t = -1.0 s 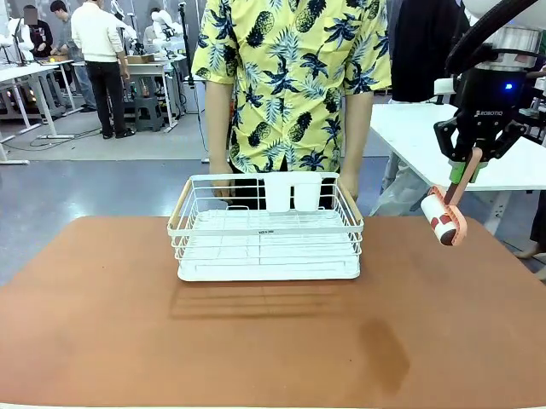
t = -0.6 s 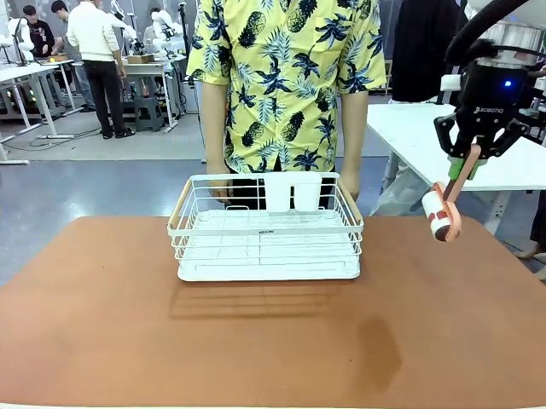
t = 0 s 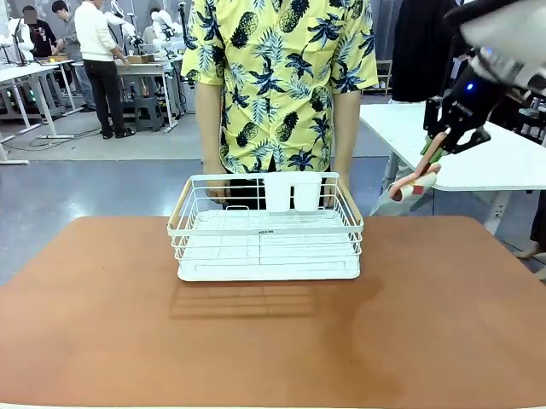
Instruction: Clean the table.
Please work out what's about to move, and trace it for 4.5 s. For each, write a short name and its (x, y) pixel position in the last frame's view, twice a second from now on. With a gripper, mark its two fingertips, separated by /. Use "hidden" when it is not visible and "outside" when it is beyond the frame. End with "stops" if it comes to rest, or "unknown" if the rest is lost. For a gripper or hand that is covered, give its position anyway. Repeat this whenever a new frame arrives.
pink-handled lint roller: (419, 176) (420, 198) (420, 215) (418, 225) (416, 234) (415, 239) (418, 247) stops
robot's right gripper: (434, 159)/(428, 153) (435, 188)/(431, 180) (434, 206)/(432, 199) (431, 219)/(429, 212) (433, 232)/(427, 211) (445, 249)/(434, 223) (468, 241)/(447, 209) (468, 235)/(446, 204) stops

